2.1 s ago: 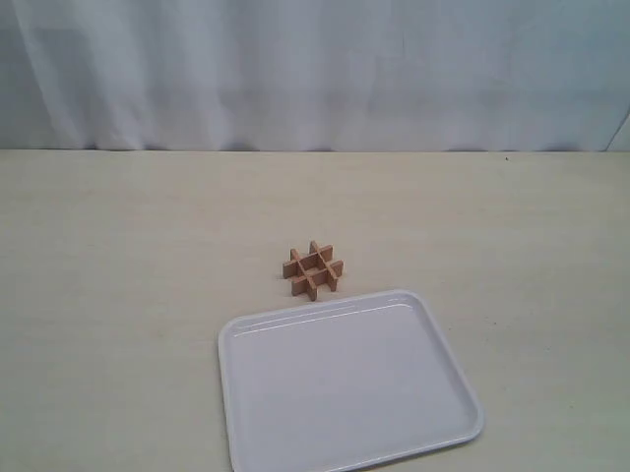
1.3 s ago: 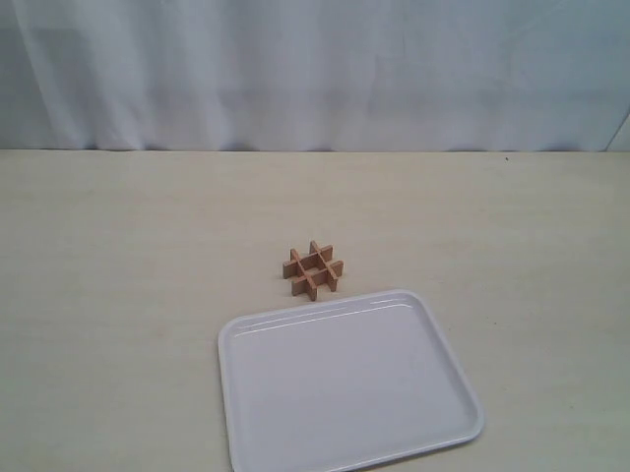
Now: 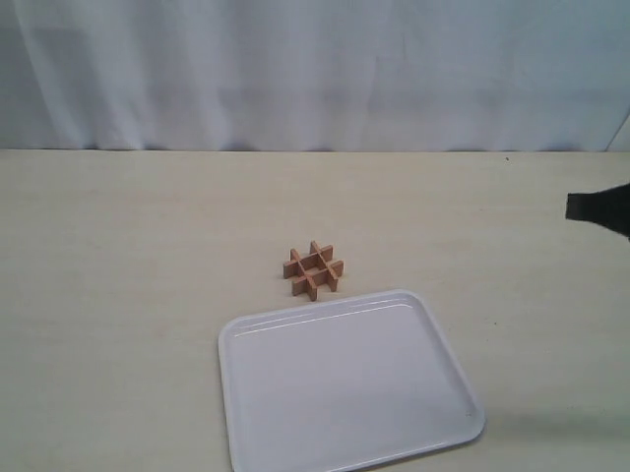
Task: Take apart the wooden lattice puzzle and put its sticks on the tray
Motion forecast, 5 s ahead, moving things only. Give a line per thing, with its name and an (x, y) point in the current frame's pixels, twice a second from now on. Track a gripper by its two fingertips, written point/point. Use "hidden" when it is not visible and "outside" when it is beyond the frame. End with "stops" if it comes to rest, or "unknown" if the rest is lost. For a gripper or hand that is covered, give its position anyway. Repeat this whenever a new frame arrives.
notched wooden stick: (324, 265) (324, 265) (324, 265) (324, 265) (324, 265) (324, 265) (324, 265) (324, 265) (324, 265) (326, 260) (333, 242)
robot's right gripper: (615, 207)/(620, 207) (515, 286)/(519, 286) (353, 261)/(356, 259) (309, 273)/(343, 258) (327, 279)/(359, 267) (327, 288)/(358, 275) (328, 282)/(351, 273) (326, 283)/(350, 274) (336, 287)/(341, 285) (337, 285)/(341, 283) (340, 252)/(345, 251)

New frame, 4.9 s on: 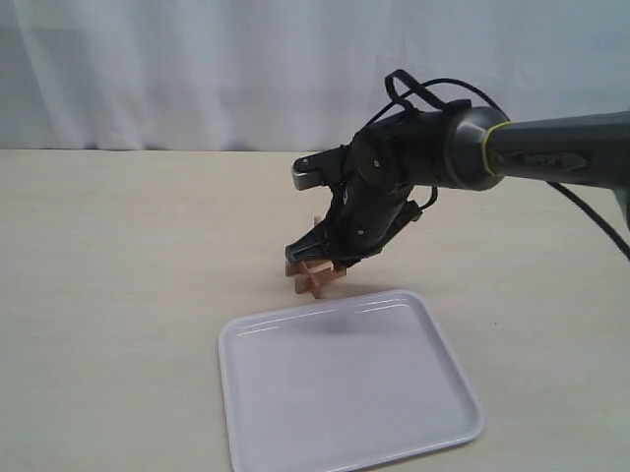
notched wooden stick: (328, 241) (354, 244) (370, 279) (386, 314) (402, 349) stops
robot's right gripper: (339, 264)/(343, 262) (369, 269)/(374, 267) (403, 351)/(408, 348) (414, 377)/(419, 374) (394, 365)/(429, 347) (360, 307)/(398, 292) (288, 290)/(324, 273) (297, 296)/(331, 280) (293, 298)/(327, 284) (300, 298)/(322, 289) (307, 293)/(312, 291)

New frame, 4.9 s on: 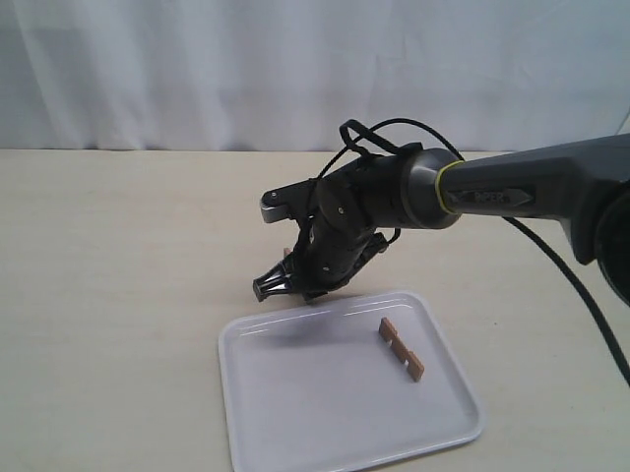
notched wooden stick: (299, 274) (297, 260) (314, 243) (360, 306) (385, 352) (382, 366) stops
robot's right gripper: (307, 293)/(312, 291) (306, 278)/(311, 276) (328, 266)/(333, 264) (396, 352)/(402, 349) (392, 368)/(408, 359) (357, 312)/(394, 296) (329, 280)/(381, 259) (324, 255)/(365, 227) (311, 274)/(337, 240) (313, 283)/(338, 254) (313, 291)/(336, 264)

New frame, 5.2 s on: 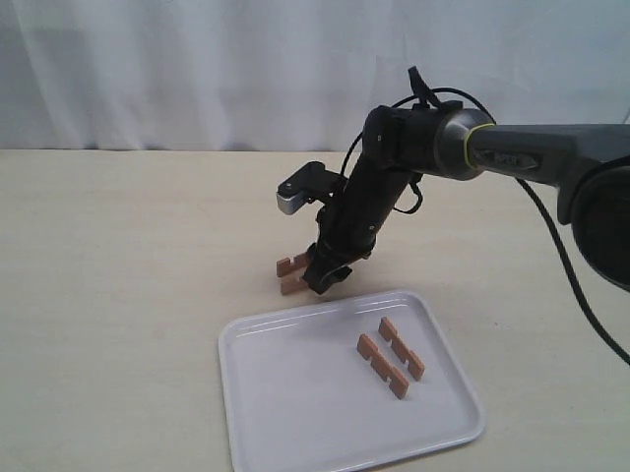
notched wooden stick: (307, 279) (302, 281) (298, 277) (289, 262) (297, 294) (303, 328) (307, 325) (308, 335) stops
robot's right gripper: (315, 289)/(334, 266) (321, 283)/(328, 274) (315, 288)/(322, 278) (309, 259)/(316, 250) (326, 306)/(334, 296) (321, 326)/(331, 315) (326, 330)/(337, 319) (315, 315)/(344, 289) (315, 309)/(344, 284) (303, 274)/(333, 244) (288, 273)/(314, 232)

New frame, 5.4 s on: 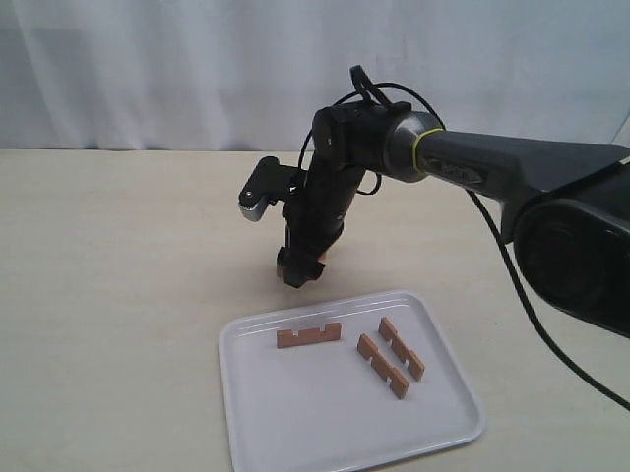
notched wooden stick: (301, 261) (302, 253) (302, 246) (335, 335) (335, 396) (329, 383) (328, 377) stops
robot's right gripper: (293, 282)/(311, 238) (296, 281)/(307, 255) (298, 243)/(300, 240) (335, 354)/(338, 350) (322, 392)/(325, 388) (312, 380)/(315, 376) (313, 387)/(333, 364) (291, 344)/(324, 311) (302, 310)/(305, 307) (470, 292)/(473, 291) (600, 287)/(605, 287)

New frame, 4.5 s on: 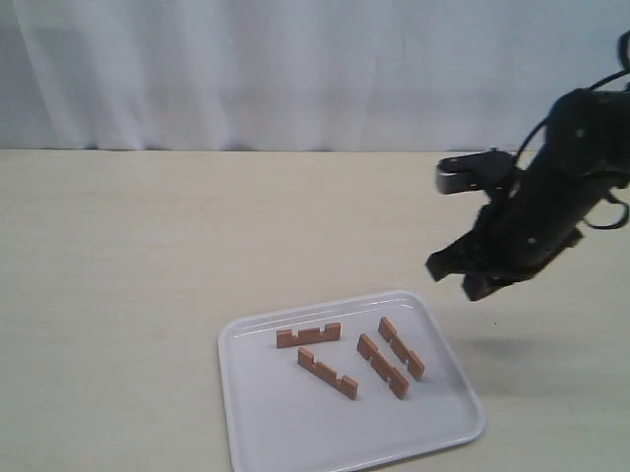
robot's right gripper: (470, 292)/(473, 291) (600, 287)/(605, 287) outside outside outside outside outside outside outside stops

